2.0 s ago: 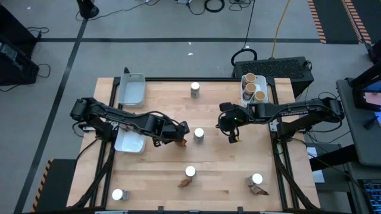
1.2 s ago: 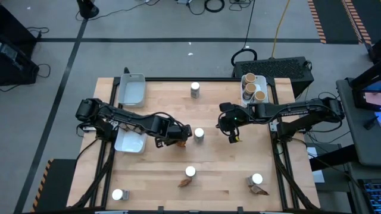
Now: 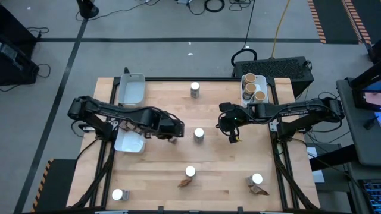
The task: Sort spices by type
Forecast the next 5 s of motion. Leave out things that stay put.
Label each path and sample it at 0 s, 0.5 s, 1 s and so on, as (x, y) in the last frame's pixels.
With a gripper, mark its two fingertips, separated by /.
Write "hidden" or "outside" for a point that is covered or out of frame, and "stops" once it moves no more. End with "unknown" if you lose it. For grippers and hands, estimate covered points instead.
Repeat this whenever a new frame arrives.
brown spice packet: (173, 139) (157, 137) (141, 135) (135, 136) (128, 137) (124, 138) stops
robot's left gripper: (171, 134)/(171, 134) (147, 128)/(148, 128) (137, 130)/(137, 130) (129, 136)/(129, 136) (122, 132)/(122, 132) (118, 133)/(119, 133) (120, 134)/(120, 134) (118, 134)/(122, 134) (119, 132)/(127, 133) (136, 128)/(143, 127) (186, 152)/(190, 157)

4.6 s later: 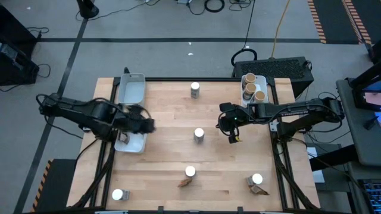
robot's left gripper: (150, 129)/(156, 129) (191, 159)/(194, 164) (197, 175)/(201, 184) (192, 181)/(196, 190) (184, 182)/(188, 191) (184, 180)/(187, 189) (185, 178)/(189, 186) (186, 181)/(187, 183) (186, 182)/(187, 182) (176, 171)/(176, 171) (162, 153)/(162, 153)
robot's right gripper: (216, 127)/(216, 127) (217, 127)/(217, 127) (218, 128)/(218, 128) (218, 142)/(218, 142) (217, 161)/(217, 161) (219, 165)/(219, 165) (217, 170)/(217, 170) stops

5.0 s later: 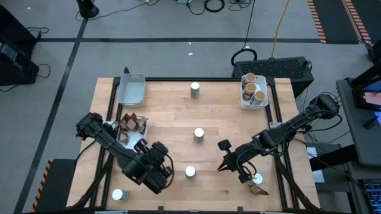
robot's left gripper: (162, 153)/(162, 153) (153, 135)/(153, 135) (133, 129)/(133, 129) (127, 131)/(127, 132) (128, 133)/(128, 133) (129, 135)/(129, 135) (125, 135)/(131, 138) (122, 134)/(132, 137) (133, 129)/(142, 133) (174, 141)/(179, 151) (200, 162)/(201, 175)
robot's right gripper: (218, 170)/(218, 170) (219, 170)/(219, 170) (219, 170)/(219, 170) (219, 170)/(219, 170) (219, 170)/(219, 170) (219, 170)/(219, 170) (219, 170)/(219, 170) (219, 170)/(219, 170) (219, 170)/(219, 170) (222, 171)/(222, 171) (242, 176)/(242, 176)

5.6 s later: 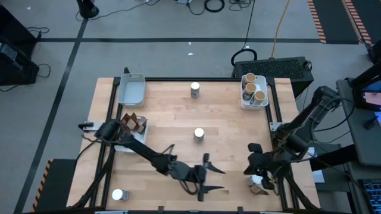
robot's left gripper: (226, 174)/(224, 188) (248, 178)/(246, 192) (259, 182)/(256, 195) (258, 178)/(256, 191) (257, 181)/(254, 192) (258, 183)/(255, 193) (257, 181)/(254, 191) (255, 183)/(253, 192) (255, 185)/(253, 192) (256, 182)/(254, 189) (256, 183)/(254, 188)
robot's right gripper: (244, 174)/(244, 174) (250, 171)/(250, 171) (249, 169)/(249, 169) stops

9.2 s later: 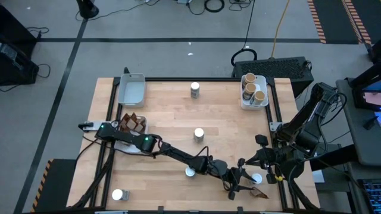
robot's left gripper: (257, 183)/(254, 191) (256, 186)/(253, 194) (256, 185)/(254, 192) (255, 186)/(254, 189) (255, 186)/(255, 187) (254, 189)/(254, 190) (253, 189)/(253, 189) (248, 186)/(248, 186) (226, 176)/(226, 176) (207, 160)/(207, 160) (195, 155)/(195, 155)
robot's right gripper: (246, 164)/(246, 164) (246, 163)/(246, 163) (246, 163)/(246, 163) (246, 163)/(246, 163) (246, 163)/(246, 163) (246, 163)/(246, 163) (246, 163)/(246, 163) (246, 164)/(246, 164) (249, 176)/(249, 176) (253, 202)/(253, 202) (266, 198)/(266, 198)

